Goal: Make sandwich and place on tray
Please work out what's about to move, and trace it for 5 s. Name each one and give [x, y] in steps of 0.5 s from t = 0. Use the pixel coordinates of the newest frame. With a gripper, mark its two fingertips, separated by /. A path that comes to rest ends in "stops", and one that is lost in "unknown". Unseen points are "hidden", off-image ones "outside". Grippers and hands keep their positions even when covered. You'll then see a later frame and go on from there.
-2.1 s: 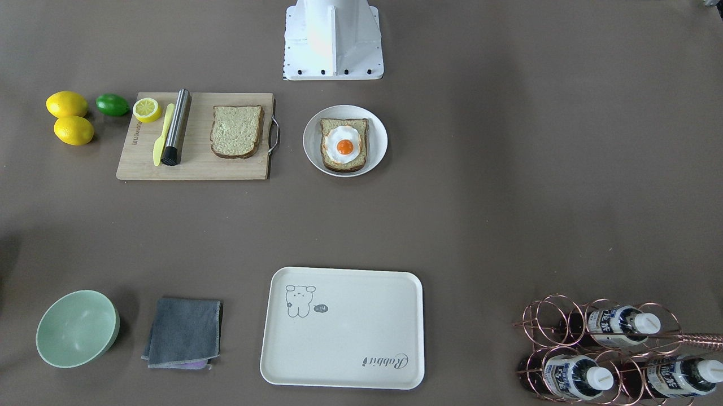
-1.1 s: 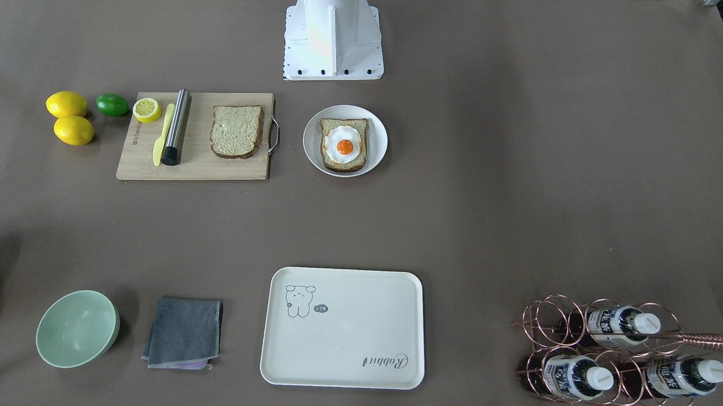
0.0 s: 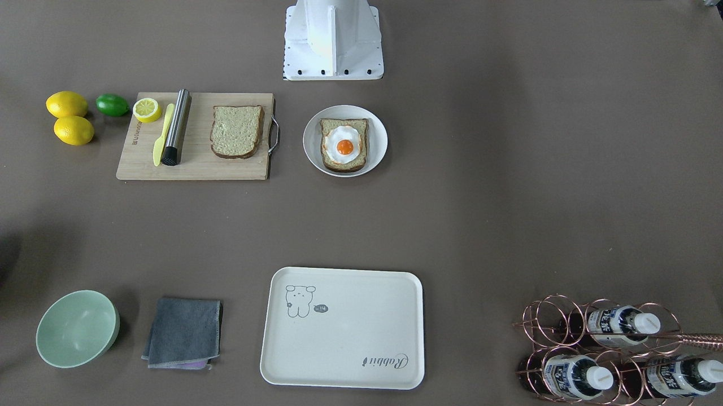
robot's right gripper: outside [60, 129]/[19, 137] [113, 138]/[74, 144] [150, 141]/[113, 146] [182, 141]/[146, 146] [192, 140]/[157, 145] [202, 137]/[169, 142] [219, 129]/[187, 133] [227, 124]/[196, 128] [230, 122]/[201, 125] [231, 125]/[204, 128]

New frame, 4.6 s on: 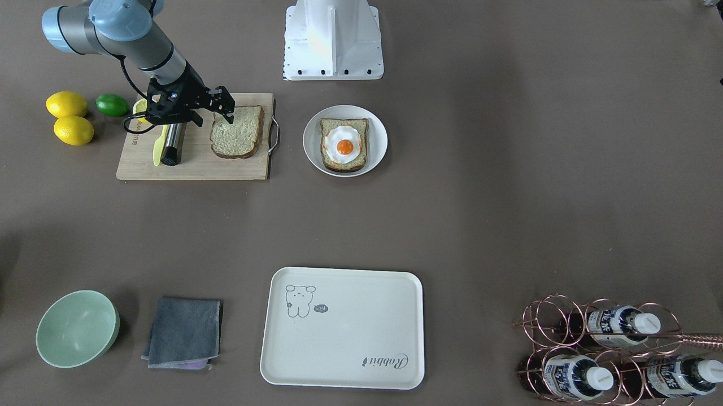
plain bread slice: [237, 131] [237, 131] [237, 131] [240, 130] [242, 130] [253, 127] [268, 123] [293, 125] [319, 126] [345, 128] [346, 133]
robot's right gripper: [230, 122]/[202, 124] [231, 125]/[204, 128] [227, 126]/[205, 129] [226, 128]/[210, 129] [223, 126]/[221, 126] [229, 121]/[227, 121] [248, 117]/[246, 117] [287, 110]/[285, 110] [318, 110]/[316, 111] [329, 121]/[328, 121] [328, 126]/[327, 126]

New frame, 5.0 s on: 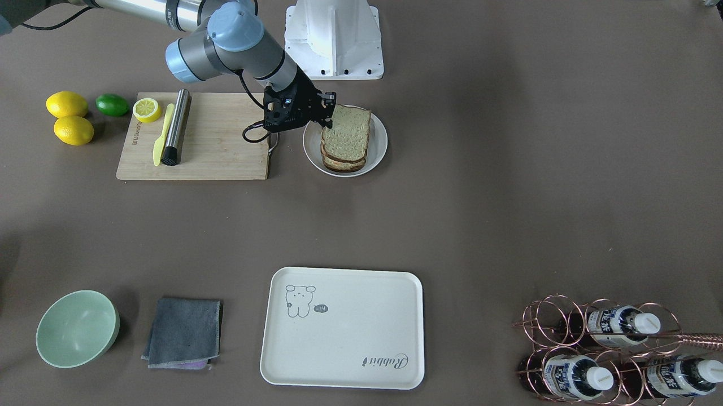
robot's left gripper: outside outside outside outside outside/[704, 83] [682, 99]/[643, 92] [578, 116]/[541, 106] [490, 119]/[454, 110] [438, 127]/[403, 119] [416, 139]/[385, 133] [401, 144]/[378, 140]
robot's right gripper: [328, 126]/[327, 126] [335, 126]/[319, 129] [334, 125]/[301, 132] [302, 140]/[267, 144] [252, 144]/[216, 150] [183, 146]/[145, 153] [115, 149]/[75, 157] [66, 147]/[24, 155] [47, 146]/[4, 154] [44, 144]/[1, 151] [39, 142]/outside

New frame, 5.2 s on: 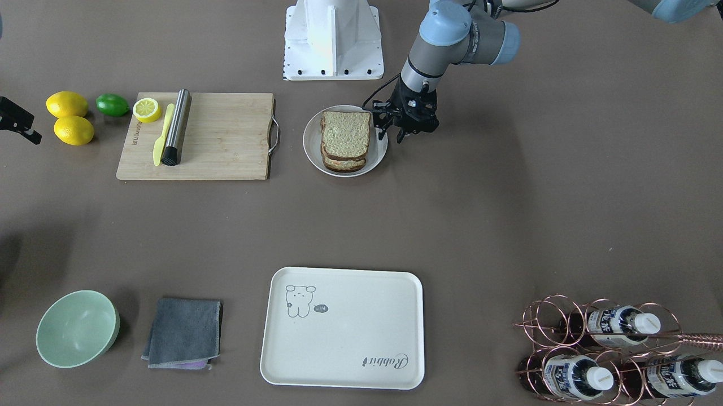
plain bread slice: [346, 135] [346, 135] [346, 134] [346, 130] [342, 136] [339, 146] [350, 189] [362, 231] [361, 262] [354, 288] [348, 314]
round white plate: [345, 141] [345, 141] [345, 140] [346, 138] [342, 143] [339, 153] [351, 195] [363, 237] [363, 267] [357, 293] [350, 318]
bread slice with fried egg: [343, 144] [343, 144] [344, 143] [345, 140] [340, 146] [338, 158] [350, 200] [362, 242] [362, 272] [356, 297] [349, 323]
robot's left gripper: [398, 143]/[378, 140] [390, 142]/[378, 140] [390, 142]/[379, 141] [388, 142]/[379, 141] [379, 140]/[378, 139] [379, 149]/[378, 149] [386, 171]/[385, 171] [404, 224]/[403, 224] [425, 276]/[423, 276] [417, 307]/[415, 307] [400, 313]/[399, 313]
robot's right gripper: [37, 141]/outside [33, 139]/outside [33, 138]/outside [34, 134]/outside [32, 132]/outside [32, 132]/outside [29, 132]/outside [28, 131]/outside [28, 127]/outside stops

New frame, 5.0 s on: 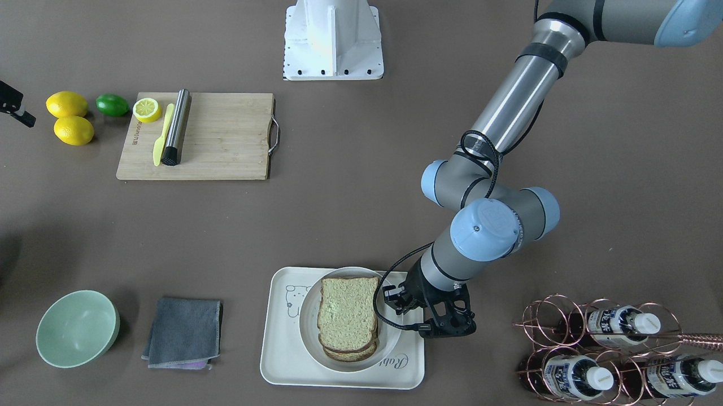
robot's left gripper: [400, 312]/[399, 313] [397, 312]/[395, 312] [410, 316]/[384, 317] [464, 303]/[422, 307] [564, 240]/[517, 238] [654, 169]/[604, 163] outside/[681, 108] outside outside stops
robot's right gripper: [32, 124]/outside [33, 124]/outside [35, 124]/outside [39, 127]/outside [33, 132]/outside outside outside outside outside stops

